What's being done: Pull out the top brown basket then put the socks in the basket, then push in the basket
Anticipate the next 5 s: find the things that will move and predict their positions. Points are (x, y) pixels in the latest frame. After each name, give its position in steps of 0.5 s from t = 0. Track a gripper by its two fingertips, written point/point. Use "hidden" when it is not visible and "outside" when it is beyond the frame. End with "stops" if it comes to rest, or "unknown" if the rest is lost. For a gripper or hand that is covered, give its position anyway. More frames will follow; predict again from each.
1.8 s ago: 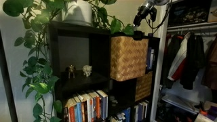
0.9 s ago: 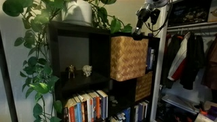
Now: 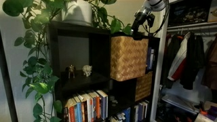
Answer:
black socks: (138, 34) (138, 34) (138, 34) (138, 34) (138, 34) (138, 34) (138, 33) (139, 31) (142, 30) (143, 33) (141, 36)
gripper: (131, 37)/(130, 36) (132, 34)/(130, 30) (137, 30)/(132, 27) (139, 31)/(133, 30) (141, 33)/(134, 33) (140, 34)/(135, 34) (138, 35)/(136, 35) (137, 31)/(137, 31) (142, 30)/(141, 30) (143, 36)/(142, 36) (139, 38)/(139, 38)

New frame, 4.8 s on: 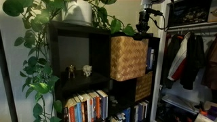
black socks: (142, 35) (139, 36) (137, 37) hidden hidden hidden hidden hidden hidden hidden hidden
gripper: (142, 38)/(141, 38) (136, 38)/(134, 38) (134, 38)/(128, 35) (139, 33)/(132, 29) (149, 31)/(141, 29) (148, 31)/(140, 29) (150, 31)/(143, 28) (149, 39)/(146, 38) (143, 47)/(143, 47) (140, 46)/(139, 46) (138, 46)/(137, 46)

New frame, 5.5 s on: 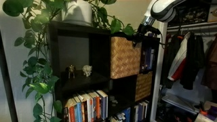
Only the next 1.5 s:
gripper: (134, 47)/(133, 46) (132, 47)/(131, 46) (139, 38)/(135, 37) (149, 30)/(142, 27)

